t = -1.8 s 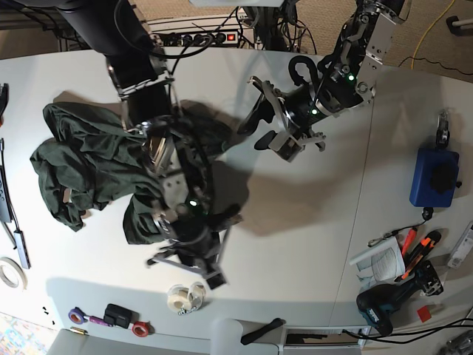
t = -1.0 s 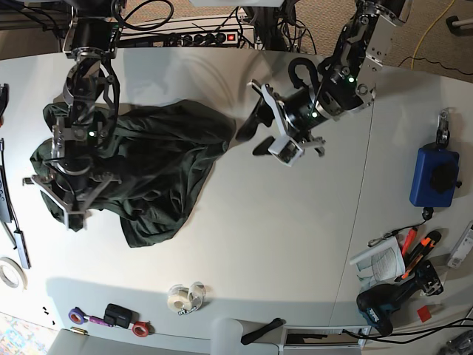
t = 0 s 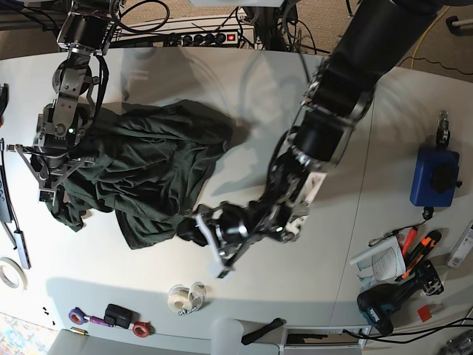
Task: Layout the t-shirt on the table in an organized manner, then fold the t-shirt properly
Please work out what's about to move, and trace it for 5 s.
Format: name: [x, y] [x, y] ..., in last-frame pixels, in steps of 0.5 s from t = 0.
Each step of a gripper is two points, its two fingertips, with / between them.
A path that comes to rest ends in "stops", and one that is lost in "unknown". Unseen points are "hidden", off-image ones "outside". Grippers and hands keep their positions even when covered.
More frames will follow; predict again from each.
dark green long-sleeve shirt: [135, 164] [138, 165] [142, 166] [149, 166] [160, 162] [159, 152] [159, 152] [168, 156] [181, 161] [195, 164] [205, 163]
robot's left gripper: [197, 242]/[183, 237] [197, 237]/[184, 228] [200, 211]/[188, 201] [243, 217]/[232, 206] [277, 181]/[265, 168] [246, 224]/[232, 214] [229, 213]/[217, 208] [288, 231]/[287, 231] [335, 196]/[335, 196] [361, 159]/[360, 159] [345, 134]/[344, 134]
robot's right gripper: [50, 164]/[48, 164] [56, 166]/[54, 166] [57, 167]/[55, 167] [58, 168]/[56, 168] [59, 169]/[57, 169] [59, 169]/[57, 169] [59, 169]/[57, 169] [61, 175]/[59, 175] [105, 236]/[103, 236] [196, 282]/[194, 282] [249, 284]/[246, 285]

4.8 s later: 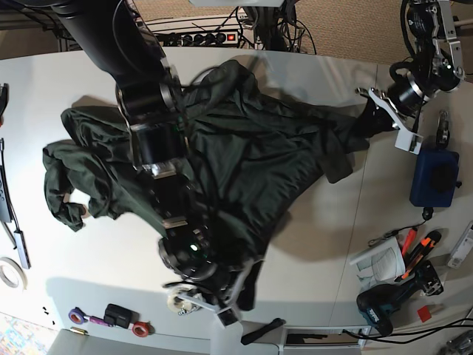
dark green long-sleeve shirt: [205, 163] [206, 165] [207, 166] [207, 167] [207, 167] [207, 167] [207, 167] [206, 168] [205, 170] [205, 177] [205, 181]
robot's left gripper: [359, 138]/[358, 138] [348, 138]/[338, 133] [351, 153]/[340, 148] [350, 158]/[339, 152] [366, 172]/[353, 166] [368, 169]/[355, 163] [360, 184]/[347, 179] [283, 192]/[278, 188] [275, 184]/[273, 183] [286, 205]/[284, 204] [279, 209]/[278, 209]
robot's right gripper: [238, 294]/[236, 294] [223, 274]/[204, 283] [197, 230]/[177, 241] [169, 171]/[150, 180] [174, 178]/[154, 188] [174, 178]/[154, 188] [156, 183]/[135, 189] [121, 158]/[120, 158] [118, 161]/[117, 161] [126, 204]/[126, 204] [150, 217]/[150, 217]

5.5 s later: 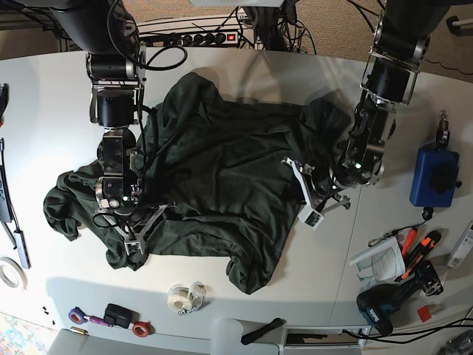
robot's left gripper: [293, 202]/[292, 201] [316, 221]/[315, 221] [330, 244]/[329, 244] [335, 245]/[334, 244] [361, 245]/[345, 242] [366, 212]/[352, 211] [362, 206]/[348, 204] stops
robot's right gripper: [146, 208]/[146, 208] [146, 207]/[146, 207] [137, 207]/[137, 207] [131, 232]/[131, 232] [213, 214]/[195, 221] [289, 158]/[275, 174] [298, 156]/[283, 170] [295, 152]/[294, 153] [293, 189]/[293, 190] [256, 130]/[256, 130] [116, 160]/[115, 160]

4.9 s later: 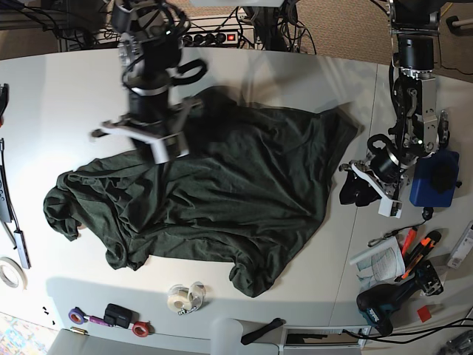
dark green long-sleeve shirt: [208, 186] [203, 186] [202, 185] [202, 183] [204, 182] [206, 180] [208, 180] [208, 178] stops
robot's right gripper: [147, 155]/[146, 156] [10, 140]/[9, 140] [44, 96]/[44, 96] [152, 81]/[151, 81] [232, 60]/[231, 61] [271, 71]/[271, 71] [278, 81]/[277, 82] [295, 87]/[295, 87] [313, 71]/[313, 72] [302, 103]/[292, 117] [181, 172]/[167, 173]

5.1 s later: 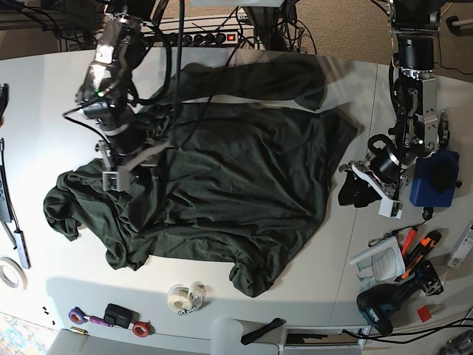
dark green long-sleeve shirt: [208, 176] [208, 176] [208, 176] [208, 176] [208, 176] [208, 176] [208, 176] [206, 175] [203, 173] [200, 171] [200, 170]
robot's right gripper: [169, 173]/[155, 172] [193, 139]/[180, 144] [198, 132]/[189, 141] [163, 133]/[151, 138] [143, 154]/[124, 154] [143, 154]/[126, 152] [141, 151]/[137, 151] [127, 136]/[127, 136] [118, 103]/[117, 103] [100, 95]/[99, 95] [104, 103]/[86, 101]

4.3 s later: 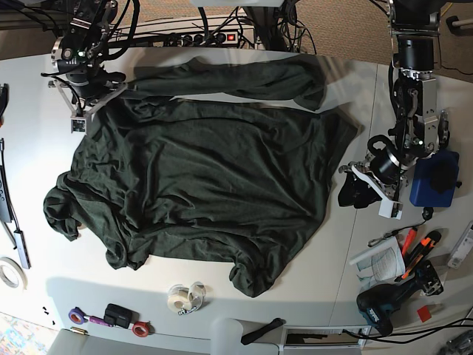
robot's left gripper: [357, 209]/[343, 207] [357, 209]/[343, 207] [357, 209]/[343, 207] [357, 209]/[343, 207] [326, 199]/[325, 199] [316, 166]/[315, 166] [327, 150]/[327, 150] [341, 146]/[341, 145] [354, 146]/[354, 146] [366, 150]/[366, 149] [358, 140]/[357, 140]
robot's right gripper: [105, 100]/[104, 100] [102, 95]/[97, 94] [85, 127]/[67, 125] [86, 157]/[68, 153] [93, 155]/[93, 155] [107, 117]/[106, 117] [108, 119]/[108, 119] [106, 114]/[105, 114] [95, 108]/[94, 108] [88, 105]/[87, 105] [88, 105]/[87, 105]

